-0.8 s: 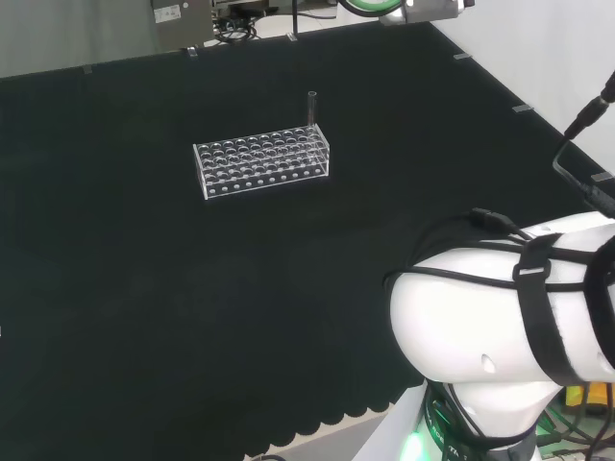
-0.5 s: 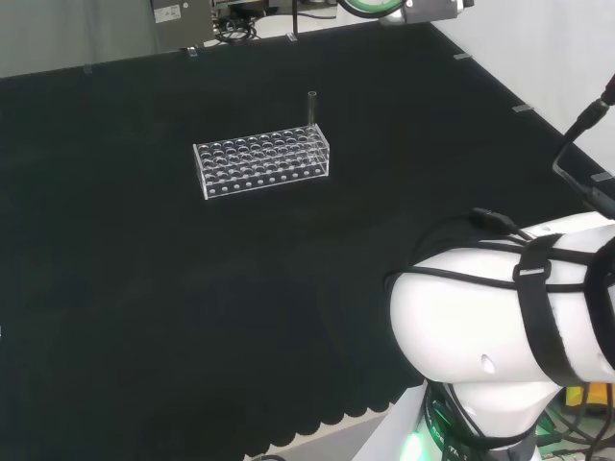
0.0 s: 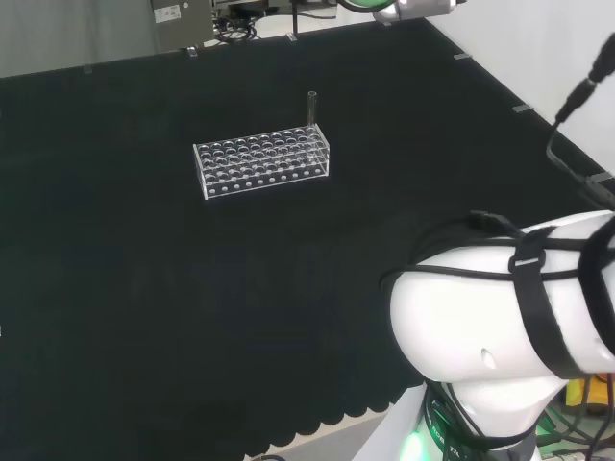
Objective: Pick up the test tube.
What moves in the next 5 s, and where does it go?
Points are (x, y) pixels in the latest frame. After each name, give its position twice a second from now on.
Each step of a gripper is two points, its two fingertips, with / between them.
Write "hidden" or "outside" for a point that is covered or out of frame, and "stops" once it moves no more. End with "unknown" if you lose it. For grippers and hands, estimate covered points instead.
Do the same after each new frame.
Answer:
robot gripper: outside (291, 15)/(287, 5) (294, 41)/(289, 31) (300, 67)/(294, 56) (304, 85)/(298, 73) (305, 98)/(301, 85) (307, 110)/(303, 95) (307, 116)/(303, 101) (307, 120)/(304, 106) stops

